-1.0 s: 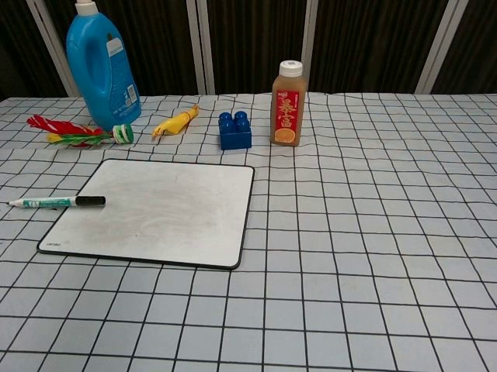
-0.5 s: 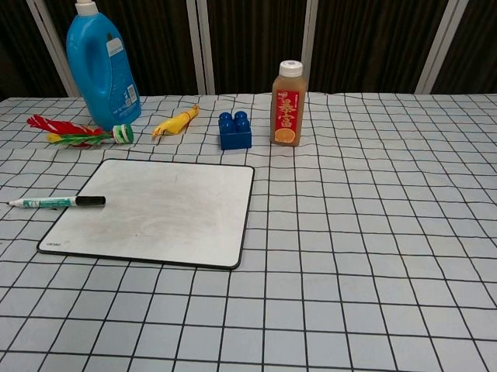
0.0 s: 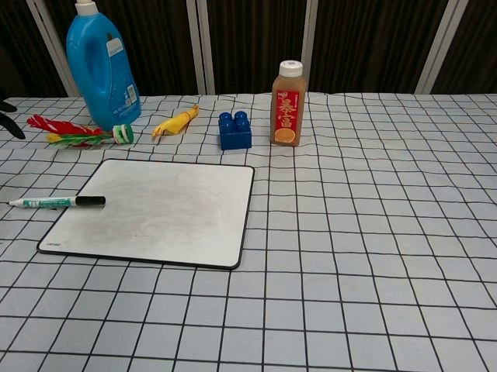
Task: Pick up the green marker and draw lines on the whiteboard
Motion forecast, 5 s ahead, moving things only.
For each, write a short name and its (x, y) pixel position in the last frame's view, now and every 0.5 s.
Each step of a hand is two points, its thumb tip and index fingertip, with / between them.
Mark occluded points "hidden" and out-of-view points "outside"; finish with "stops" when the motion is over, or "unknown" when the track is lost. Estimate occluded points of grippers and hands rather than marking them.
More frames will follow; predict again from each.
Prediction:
green marker with black cap: (57, 202) (57, 202) (57, 202) (57, 202) (57, 195) (104, 152) (165, 136) (201, 145) (203, 154) (201, 161) (184, 158)
five-fingered robot hand with orange thumb: (0, 164)/(23, 138) (34, 197)/(47, 173) (52, 207)/(61, 188) (59, 208)/(65, 195) (60, 201)/(64, 190) (106, 158)/(106, 144) (166, 143)/(163, 128) (202, 152)/(198, 138) (205, 161)/(201, 148) (203, 167)/(199, 154) (186, 164)/(183, 151)

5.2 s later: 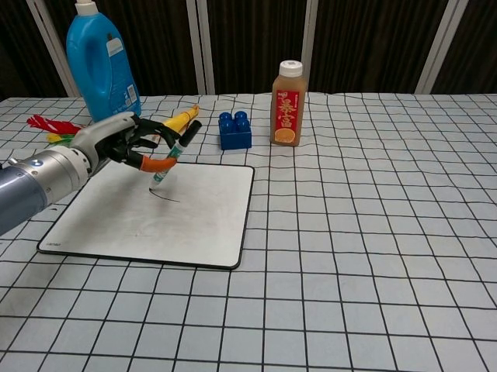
green marker with black cap: (174, 155) (172, 122) (194, 147) (203, 159) (193, 167) (172, 164) (147, 134) (109, 109) (48, 154) (33, 190) (56, 210)
five-fingered robot hand with orange thumb: (175, 160)/(172, 148) (174, 129)/(169, 115) (195, 155)/(191, 141) (205, 166)/(200, 153) (195, 173)/(191, 160) (173, 171)/(169, 158) (148, 143)/(144, 127) (109, 119)/(105, 100) (49, 163)/(50, 147) (41, 199)/(38, 183) (20, 197)/(40, 142)

